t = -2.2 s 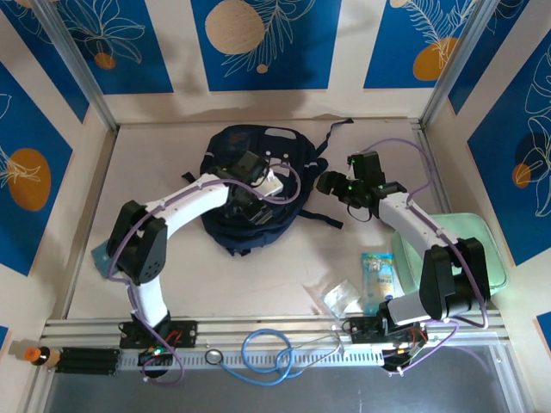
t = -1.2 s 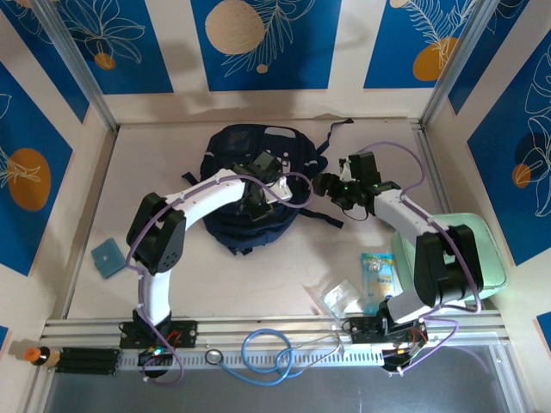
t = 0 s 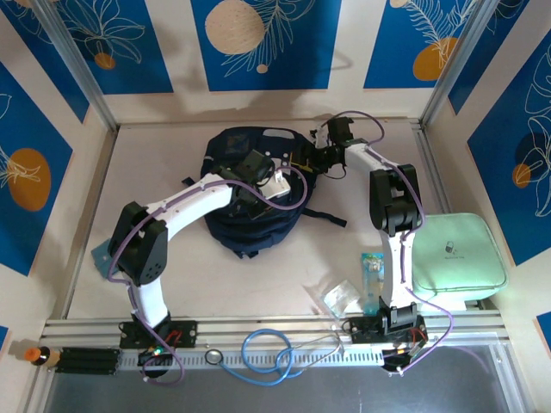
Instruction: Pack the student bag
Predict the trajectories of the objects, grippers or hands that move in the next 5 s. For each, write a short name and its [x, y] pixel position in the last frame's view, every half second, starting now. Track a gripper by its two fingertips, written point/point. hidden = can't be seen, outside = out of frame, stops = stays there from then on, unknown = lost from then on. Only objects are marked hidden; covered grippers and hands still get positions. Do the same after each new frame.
robot's left gripper: [264, 206]/[264, 206] [263, 207]/[263, 208] [262, 208]/[263, 209] [262, 208]/[263, 208] [267, 200]/[268, 201] [269, 199]/[270, 199] [275, 195]/[276, 195] [278, 192]/[278, 192] [277, 191]/[278, 191] [277, 191]/[277, 191] [261, 191]/[273, 196]
robot's right gripper: [290, 162]/[300, 167] [290, 172]/[297, 173] [294, 177]/[296, 177] [299, 180]/[299, 180] [297, 186]/[297, 186] [285, 200]/[285, 200] [287, 203]/[287, 203] [293, 200]/[299, 199] [300, 179]/[309, 189] [287, 175]/[295, 187] [285, 182]/[287, 186]

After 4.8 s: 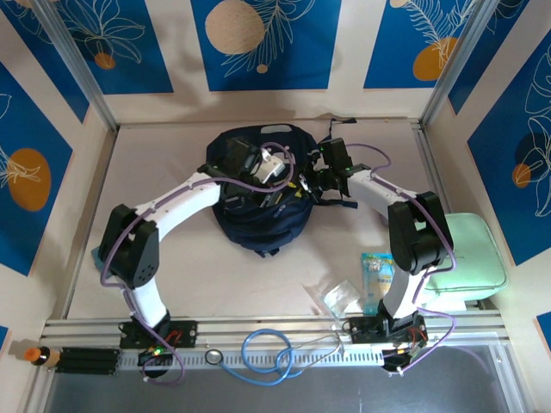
robot's left gripper: [270, 191]/[277, 196] [259, 219]/[272, 220] [266, 213]/[278, 210] [273, 212]/[282, 209] [274, 211]/[281, 210] [273, 210]/[276, 210] [267, 214]/[267, 214] [243, 224]/[244, 224] [245, 219]/[245, 219] [273, 219]/[273, 219] [265, 220]/[266, 220]

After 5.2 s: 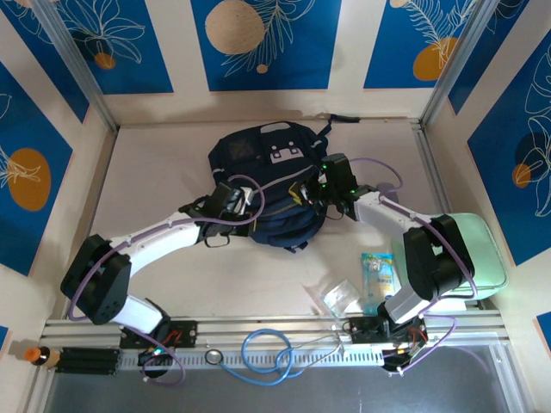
navy blue backpack: [271, 182] [271, 182] [270, 182] [263, 180] [256, 179] stops
purple glasses case: [388, 205] [388, 205] [388, 205] [388, 205] [388, 205] [388, 205] [389, 204] [376, 204] [364, 202] stops
robot's left gripper: [250, 225]/[251, 225] [233, 211]/[233, 211] [224, 190]/[224, 190] [197, 193]/[207, 190] [183, 186]/[206, 178] [180, 182]/[208, 175] [183, 182]/[210, 176] [184, 182]/[211, 176] [186, 184]/[212, 178] [187, 184]/[213, 178] [191, 183]/[216, 177]
robot's right gripper: [293, 191]/[294, 193] [294, 191]/[295, 193] [291, 190]/[292, 192] [274, 191]/[282, 199] [322, 189]/[342, 199] [364, 186]/[391, 196] [375, 195]/[402, 200] [357, 195]/[383, 200] [355, 194]/[382, 199] [349, 202]/[375, 206] [353, 207]/[373, 210]

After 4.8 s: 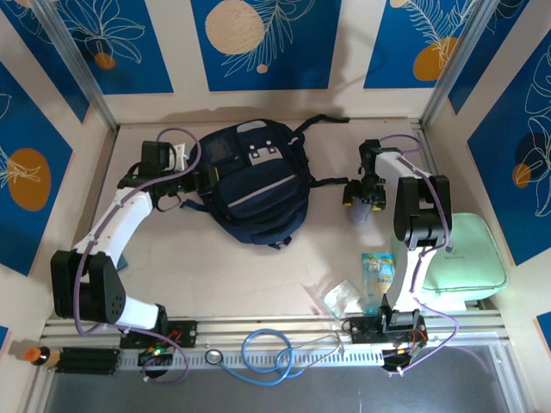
navy blue backpack: [254, 179] [254, 179] [254, 179] [254, 179] [253, 178] [254, 179] [261, 181] [268, 185] stops
purple glasses case: [362, 201] [363, 202] [361, 191] [356, 189] [353, 189] [342, 184] [316, 179] [286, 175] hidden hidden hidden
robot's left gripper: [188, 182]/[213, 176] [199, 180]/[224, 176] [251, 187]/[272, 201] [258, 196]/[270, 208] [262, 199]/[268, 205] [262, 176]/[263, 177] [271, 154]/[271, 155] [275, 148]/[275, 148] [276, 147]/[277, 148] stops
robot's right gripper: [351, 205]/[373, 208] [356, 206]/[372, 209] [351, 191]/[367, 196] [346, 192]/[362, 197] [345, 192]/[361, 197] [336, 184]/[350, 190] [296, 186]/[307, 192] [277, 171]/[288, 182] [277, 179]/[289, 190] [274, 176]/[278, 179] [291, 183]/[298, 189]

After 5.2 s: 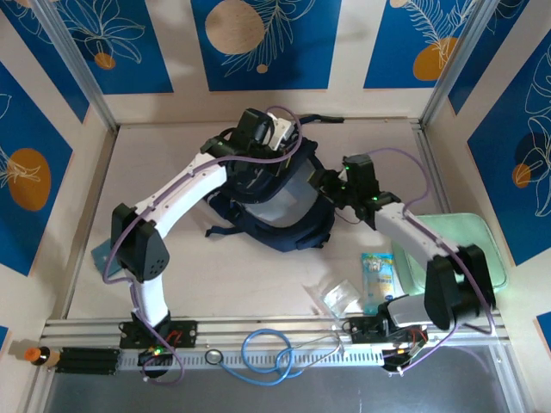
navy blue backpack: [271, 187] [271, 188] [271, 188] [271, 188] [271, 188] [270, 186] [271, 182] [272, 177] [278, 176] [285, 176] [288, 175]
robot's left gripper: [284, 158]/[286, 159] [261, 179]/[279, 183] [222, 202]/[229, 195] [224, 200]/[233, 190] [224, 201]/[234, 189] [229, 192]/[231, 190] [229, 182]/[229, 181] [233, 179]/[234, 179] [252, 184]/[253, 183] stops
robot's right gripper: [312, 180]/[321, 188] [336, 177]/[352, 191] [315, 185]/[332, 198] [305, 186]/[320, 199] [298, 186]/[312, 199] [294, 182]/[308, 195] [298, 158]/[313, 169] [276, 177]/[292, 182] [258, 200]/[266, 203] [262, 200]/[270, 202] [267, 201]/[270, 202]

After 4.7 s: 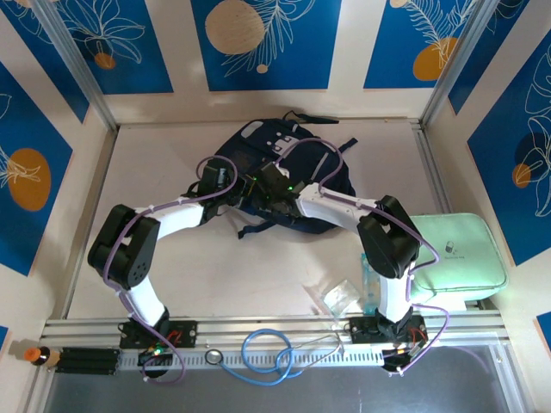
navy blue backpack: [288, 176] [288, 175] [289, 175] [289, 175] [288, 174] [282, 171] [278, 169] stops
robot's right gripper: [262, 199]/[271, 202] [268, 202]/[272, 202] [285, 212]/[290, 212] [274, 210]/[284, 210] [267, 210]/[277, 211] [269, 207]/[274, 207] [271, 209]/[273, 209] [270, 204]/[276, 205] [263, 203]/[273, 204] [273, 206]/[275, 206] [279, 208]/[283, 207]

